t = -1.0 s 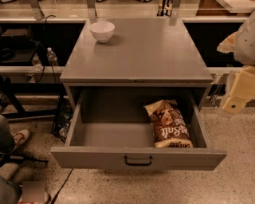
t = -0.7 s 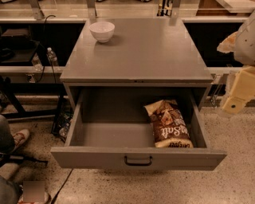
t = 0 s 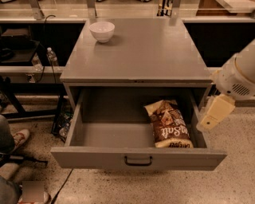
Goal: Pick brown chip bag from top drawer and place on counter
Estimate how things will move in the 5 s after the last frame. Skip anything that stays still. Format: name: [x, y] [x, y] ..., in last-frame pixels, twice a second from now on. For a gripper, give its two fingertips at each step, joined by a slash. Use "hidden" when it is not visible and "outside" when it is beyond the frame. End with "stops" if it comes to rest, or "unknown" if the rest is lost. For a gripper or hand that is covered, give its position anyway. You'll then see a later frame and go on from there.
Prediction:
brown chip bag: [169, 125] [169, 125] [169, 125] [169, 125] [169, 125] [169, 125] [169, 125] [169, 125] [168, 126] [167, 122] [173, 112]
robot gripper: [200, 129]/[211, 77] [182, 130]/[199, 90] [171, 131]/[190, 98] [167, 133]/[185, 101] [164, 134]/[179, 104] [161, 136]/[176, 106] [161, 137]/[175, 108] [163, 137]/[173, 116] [164, 137]/[170, 125] [169, 130]/[171, 126] [178, 119]/[180, 116]

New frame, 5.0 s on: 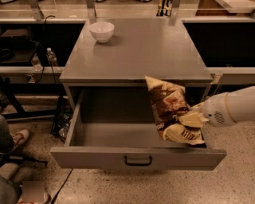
brown chip bag: [173, 112] [174, 101] [175, 89] [172, 74] [161, 53] [153, 38] [157, 32] [162, 26] [165, 27] [165, 31] [163, 34]
robot gripper: [178, 119]/[180, 116] [179, 109]/[180, 105] [180, 98]/[181, 94] [177, 83]/[178, 80] [166, 60]/[168, 57] [158, 44]/[160, 42] [161, 39]/[162, 37] [164, 34]/[166, 32] [167, 34]/[168, 31] [165, 35]/[169, 29] [159, 39]/[171, 24]

